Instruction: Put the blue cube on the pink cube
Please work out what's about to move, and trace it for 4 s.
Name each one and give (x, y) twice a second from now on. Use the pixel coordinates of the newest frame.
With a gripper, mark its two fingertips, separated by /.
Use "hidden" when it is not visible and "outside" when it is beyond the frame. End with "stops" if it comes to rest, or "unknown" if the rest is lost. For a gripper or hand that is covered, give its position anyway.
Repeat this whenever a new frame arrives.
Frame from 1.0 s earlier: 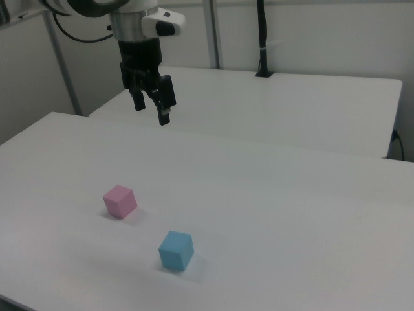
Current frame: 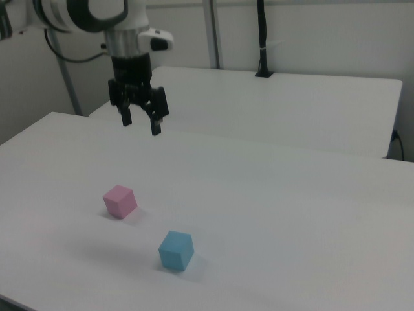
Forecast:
blue cube: (177, 251) (177, 251) (177, 251) (175, 245) (174, 239) (156, 216) (129, 184) (118, 181) (112, 185)
gripper: (157, 134)/(130, 126) (163, 179)/(133, 175) (195, 221)/(164, 220) (194, 243)/(162, 243) (187, 250)/(168, 249) (166, 186)/(148, 183) (134, 175)/(118, 174) (130, 184)/(114, 184) (121, 186)/(105, 185)

